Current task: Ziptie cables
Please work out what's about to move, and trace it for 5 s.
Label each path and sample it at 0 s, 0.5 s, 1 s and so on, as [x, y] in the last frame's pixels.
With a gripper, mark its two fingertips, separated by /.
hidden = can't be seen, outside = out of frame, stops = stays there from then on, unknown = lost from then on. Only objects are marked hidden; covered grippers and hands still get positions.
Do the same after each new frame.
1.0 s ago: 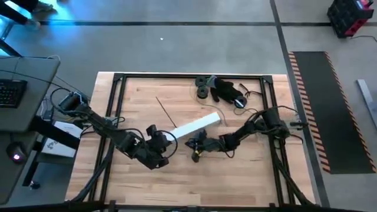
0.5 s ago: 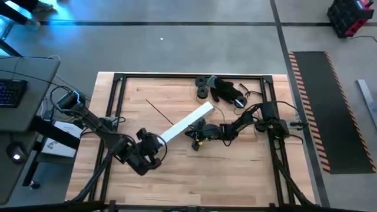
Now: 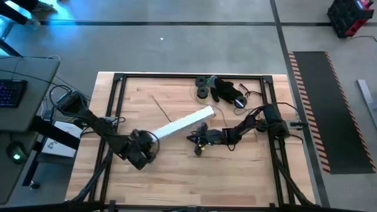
black zip tie: [162, 109] [163, 106] [164, 102] stops
left gripper: [154, 143]/[150, 137] [152, 136]/[149, 131] [150, 129]/[149, 126] [148, 124]/[148, 122] [150, 121]/[150, 119] stops
right gripper: [187, 138]/[187, 137] [202, 135]/[202, 133] [217, 131]/[217, 129] [229, 128]/[229, 127] [230, 125]/[230, 124] [230, 122]/[230, 120] [231, 122]/[231, 121] [234, 125]/[234, 123] [237, 128]/[237, 126] stops

